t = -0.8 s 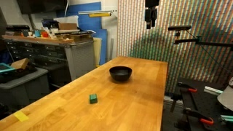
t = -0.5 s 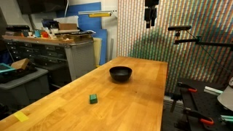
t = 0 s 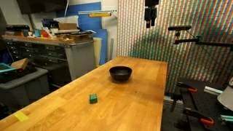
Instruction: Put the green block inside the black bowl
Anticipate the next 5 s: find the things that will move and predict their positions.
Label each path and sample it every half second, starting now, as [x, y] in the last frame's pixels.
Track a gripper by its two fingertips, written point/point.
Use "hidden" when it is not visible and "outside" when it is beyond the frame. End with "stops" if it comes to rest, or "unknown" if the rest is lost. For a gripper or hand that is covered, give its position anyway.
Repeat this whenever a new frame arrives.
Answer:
gripper: [152, 26]/[148, 28] [152, 27]/[147, 29] [145, 34]/[135, 35] [134, 45]/[121, 47] [123, 56]/[109, 58] [115, 64]/[101, 66] [109, 74]/[93, 77] [105, 84]/[90, 88] [103, 91]/[88, 97] [102, 97]/[90, 102] [98, 98]/[91, 101]

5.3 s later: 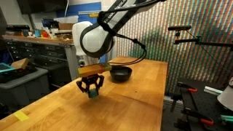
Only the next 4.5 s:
green block: [93, 93] [94, 79] [100, 68] [105, 64] [111, 61] [116, 64] [120, 69] [121, 74] stops
gripper: [97, 94]/[90, 97] [97, 80]/[90, 81] [103, 68]/[97, 69] [108, 62]/[102, 62] [114, 62]/[109, 62] [119, 66]/[114, 67] [122, 70]/[117, 70] [125, 69]/[116, 70] [124, 64]/[112, 64] [123, 55]/[112, 57]

